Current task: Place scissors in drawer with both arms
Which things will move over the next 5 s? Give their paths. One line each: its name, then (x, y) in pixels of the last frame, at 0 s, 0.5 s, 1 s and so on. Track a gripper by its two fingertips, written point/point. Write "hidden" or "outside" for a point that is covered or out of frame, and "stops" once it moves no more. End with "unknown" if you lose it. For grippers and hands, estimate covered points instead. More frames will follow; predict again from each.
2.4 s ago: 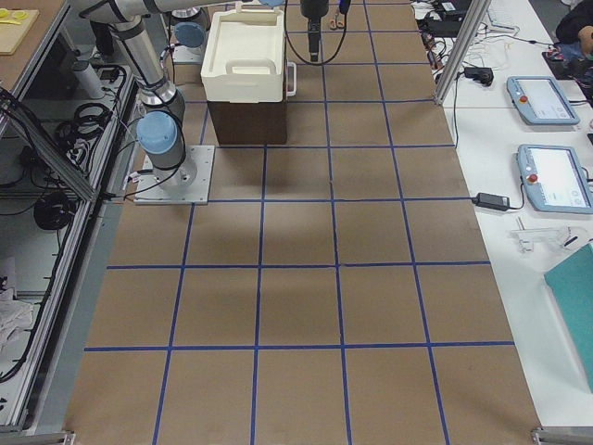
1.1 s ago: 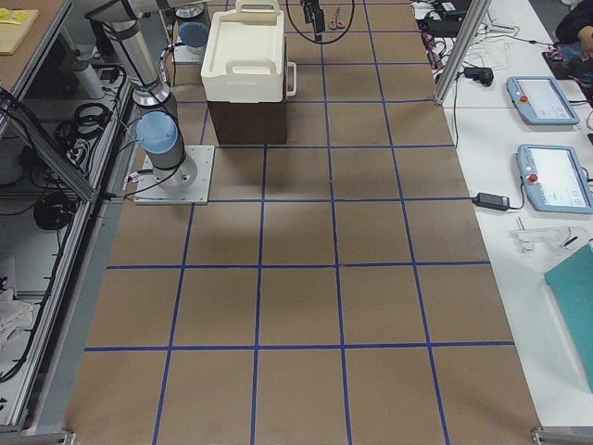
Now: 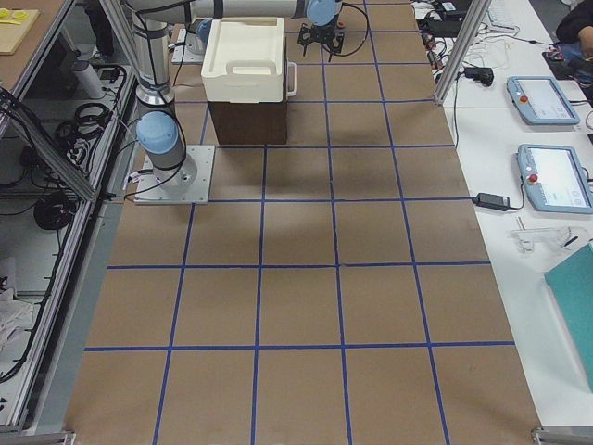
robot's left gripper: outside outside outside (340, 3)/(323, 3) (342, 7)/(326, 6) (342, 8)/(328, 8) (341, 11)/(329, 11) (343, 13)/(329, 13) stops
robot's right gripper: (305, 56)/(328, 62) (302, 70)/(322, 75) (297, 78)/(316, 83) (294, 82)/(312, 88) (294, 80)/(312, 86) (293, 79)/(311, 86) (290, 78)/(308, 85) (288, 83)/(305, 90) (292, 86)/(307, 91) (293, 82)/(313, 89) (297, 75)/(318, 82)

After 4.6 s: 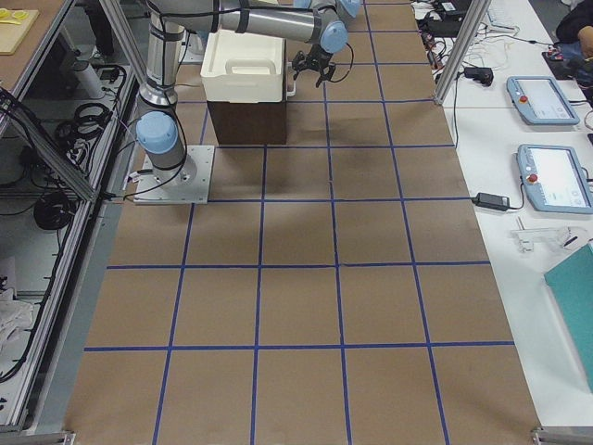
wooden drawer with white handle: (264, 82) (264, 82) (264, 82) (264, 82) (264, 82) (264, 82) (264, 82) (265, 82) (268, 82) (274, 82) (281, 82)
robot's right gripper: (295, 79)/(316, 86) (295, 76)/(316, 84) (295, 79)/(314, 89) (293, 82)/(311, 93) (296, 78)/(313, 89) (292, 80)/(309, 91) (290, 81)/(306, 92) (291, 84)/(304, 93) (295, 85)/(304, 91) (301, 84)/(311, 89) (308, 83)/(317, 88)

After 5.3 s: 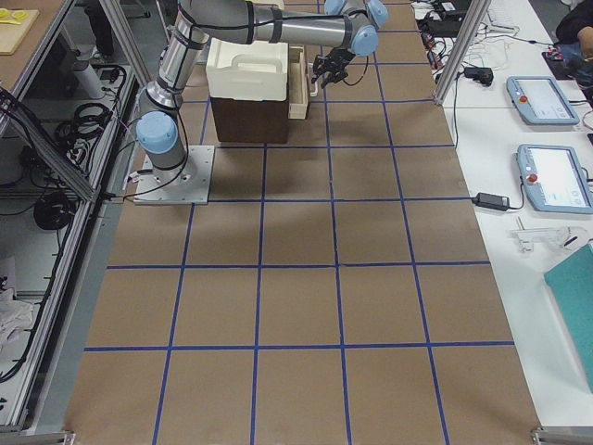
wooden drawer with white handle: (285, 82) (292, 82) (299, 82) (304, 83) (306, 83) stops
robot's left gripper: (343, 12)/(336, 12) (343, 9)/(336, 9) (343, 4)/(335, 3) outside outside outside outside outside (323, 1)/outside (323, 16)/(314, 15) (323, 33)/(314, 32)
robot's right gripper: (312, 82)/(321, 87) (318, 84)/(327, 88) (325, 85)/(332, 88) (332, 85)/(339, 87) (338, 86)/(346, 88) (341, 84)/(352, 87) (343, 68)/(365, 71) (336, 48)/(362, 50) (312, 40)/(340, 45) (303, 30)/(321, 44) (309, 26)/(312, 45)

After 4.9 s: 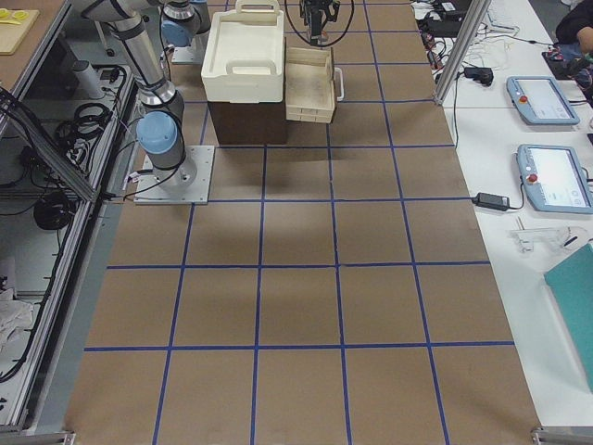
orange-handled scissors: (321, 32) (319, 46) (318, 58) (315, 66) (313, 74) (310, 80) (307, 85) stops
robot's left gripper: (323, 29)/(314, 28) (323, 46)/(314, 45) (324, 58)/(315, 57) (322, 67)/(312, 66) (318, 73)/(309, 72) (314, 76)/(305, 75) (312, 81)/(303, 80) (319, 78)/(298, 76) (323, 62)/(302, 61) (330, 25)/(309, 26) outside

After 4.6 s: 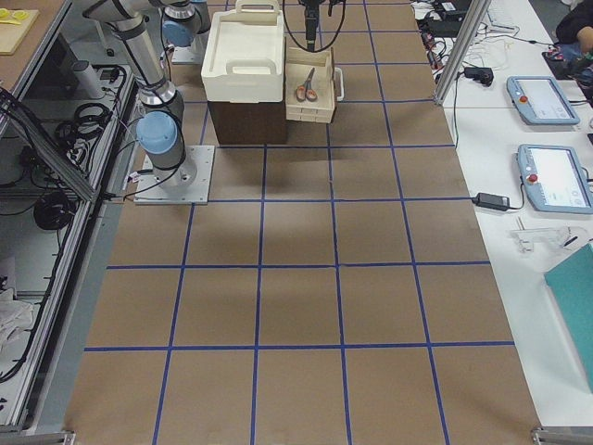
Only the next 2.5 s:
robot's left gripper: (329, 16)/(308, 17) outside outside outside stops

